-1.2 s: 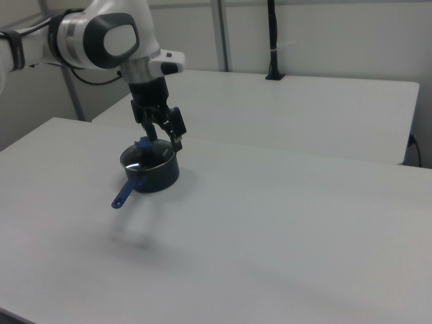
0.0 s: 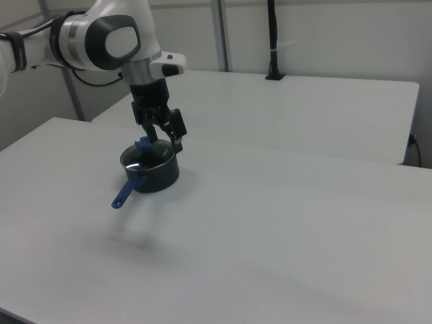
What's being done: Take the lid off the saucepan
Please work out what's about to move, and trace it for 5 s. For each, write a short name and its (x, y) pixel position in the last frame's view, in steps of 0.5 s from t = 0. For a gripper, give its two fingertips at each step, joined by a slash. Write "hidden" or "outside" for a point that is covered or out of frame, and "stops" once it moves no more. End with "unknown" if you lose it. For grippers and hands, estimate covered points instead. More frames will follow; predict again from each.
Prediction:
glass lid with blue knob: (148, 153) (148, 153) (148, 153) (148, 153) (142, 149) (134, 142) (126, 136) (105, 164) (80, 203) (76, 213) (79, 214)
black robot gripper: (153, 141)/(178, 152) (154, 135)/(178, 145) (152, 132)/(175, 140) (135, 136)/(156, 141) (125, 135)/(146, 138) (119, 131)/(138, 134) (114, 127)/(131, 130) (93, 155)/(110, 158) (67, 195)/(85, 197) (64, 191)/(83, 194) (68, 175)/(89, 179)

